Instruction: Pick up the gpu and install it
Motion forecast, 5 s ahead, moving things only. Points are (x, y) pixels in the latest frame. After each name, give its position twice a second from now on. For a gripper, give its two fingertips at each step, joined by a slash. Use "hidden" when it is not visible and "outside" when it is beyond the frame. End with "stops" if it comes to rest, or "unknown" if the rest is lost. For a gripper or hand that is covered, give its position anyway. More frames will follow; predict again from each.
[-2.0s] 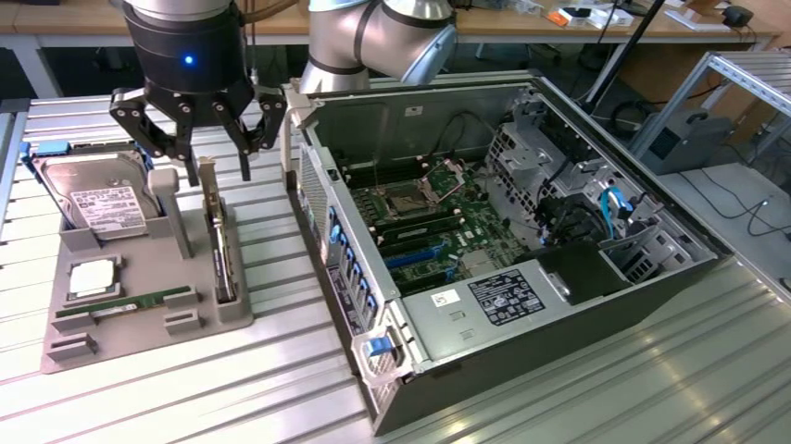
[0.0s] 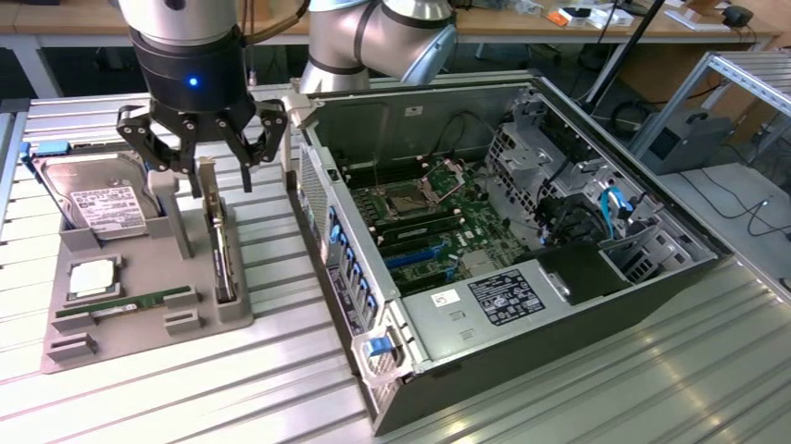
gripper: (244, 186)/(199, 190) (245, 187)/(200, 192) (245, 190)/(200, 195) (245, 193)/(201, 197) (245, 194)/(201, 198) (246, 195)/(202, 200) (246, 196)/(202, 201) (246, 198)/(202, 202) stops

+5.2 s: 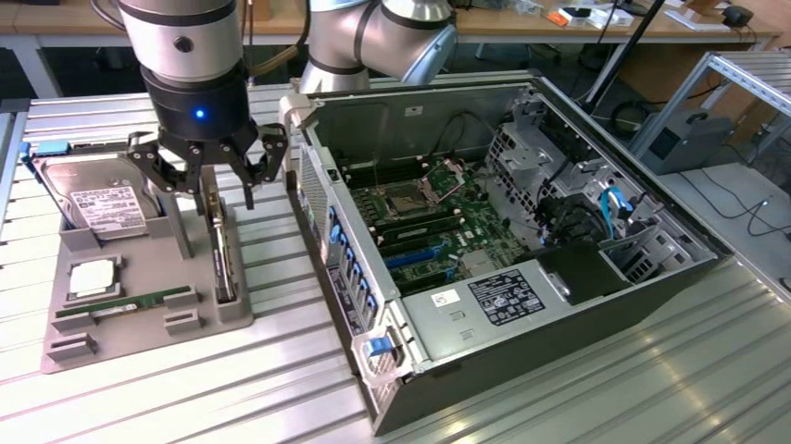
gripper: (247, 203)/(203, 208) (247, 204)/(204, 209) (247, 205)/(204, 210) (247, 207)/(204, 212) (247, 208)/(205, 213) (248, 211)/(206, 216) (247, 215)/(205, 220) (247, 218)/(206, 223) (247, 221)/(206, 226) (247, 224)/(206, 229) (247, 227)/(206, 232)

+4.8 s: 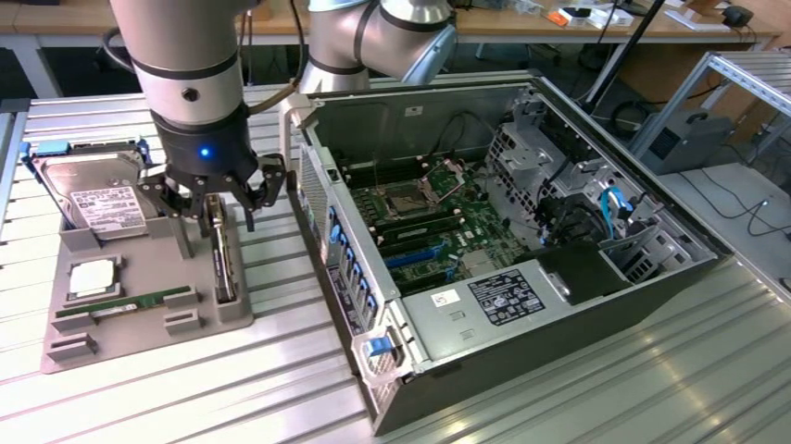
gripper: (247, 225)/(207, 231) (245, 230)/(205, 236) (243, 236)/(203, 241) (241, 240)/(202, 245) (239, 240)/(201, 245) (239, 241)/(201, 247) (234, 243)/(207, 246) (228, 244)/(213, 246) stops

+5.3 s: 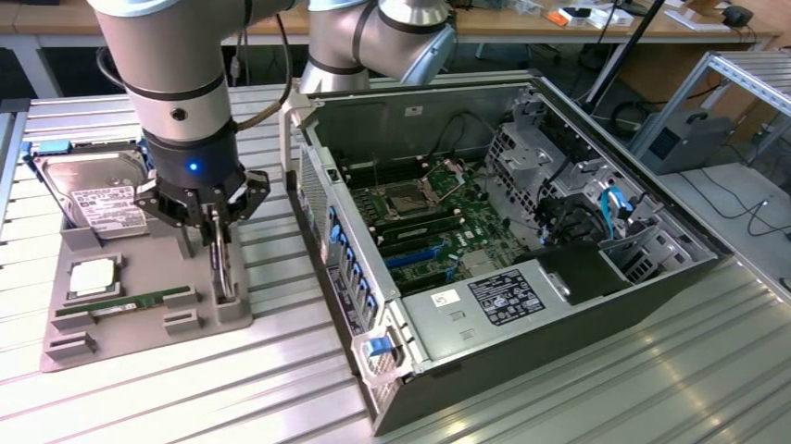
graphics card: (219, 242) (218, 239) (217, 236) (217, 233) (216, 230) (215, 226) (215, 223) (214, 218) (213, 214) (212, 210) (211, 206)
gripper: (227, 237)/(211, 239) (226, 233)/(210, 235) (225, 229)/(209, 231) (224, 226)/(209, 228) (224, 222)/(208, 224) (223, 216)/(206, 218) (222, 213)/(205, 215) (221, 209)/(204, 211) (220, 204)/(203, 206) (219, 199)/(202, 201) (218, 195)/(201, 197)

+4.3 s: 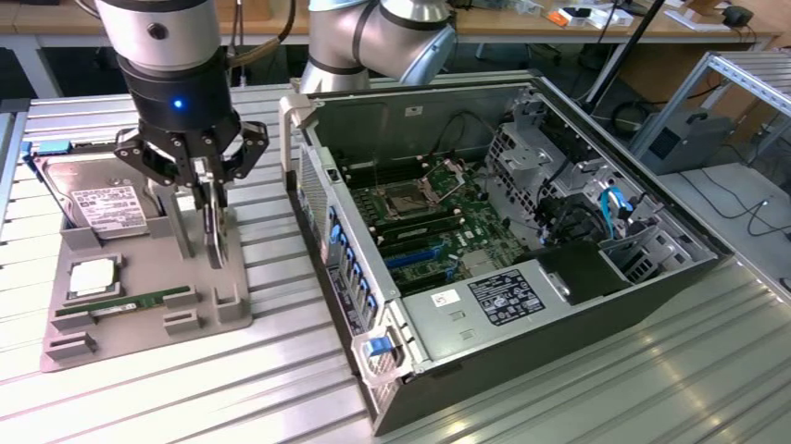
graphics card: (213, 212) (212, 208) (211, 204) (210, 200) (209, 195) (208, 190) (207, 185) (206, 179) (205, 173) (203, 168) (203, 162)
gripper: (220, 201)/(203, 203) (219, 196)/(201, 198) (218, 192)/(200, 194) (217, 186)/(199, 188) (216, 181)/(198, 183) (214, 175)/(196, 176) (213, 170)/(195, 172) (212, 164)/(194, 166) (211, 158)/(192, 160) (210, 152)/(191, 154) (209, 146)/(189, 147)

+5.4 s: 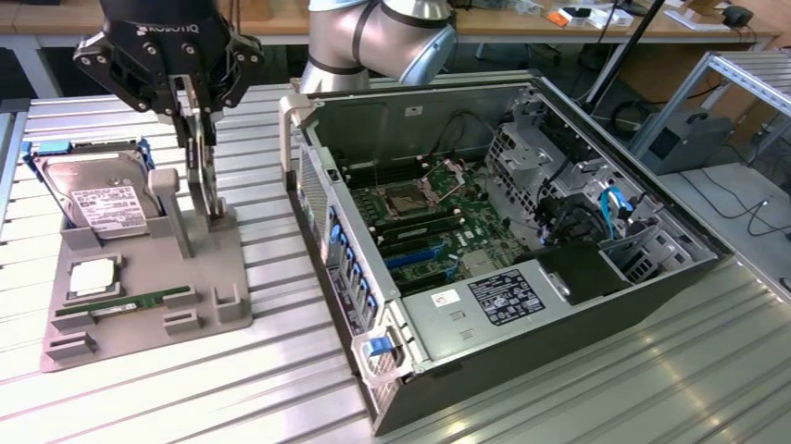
graphics card: (200, 155) (199, 150) (197, 144) (196, 137) (193, 130) (192, 121) (189, 113) (187, 106) (186, 100) (185, 94) (183, 88)
gripper: (207, 139)/(187, 140) (206, 133)/(186, 134) (205, 126)/(184, 128) (203, 118)/(182, 119) (202, 111)/(180, 112) (200, 101)/(178, 102) (199, 94)/(176, 94) (197, 84)/(174, 84) (195, 77)/(172, 78) (194, 72)/(171, 72) (193, 64)/(169, 65)

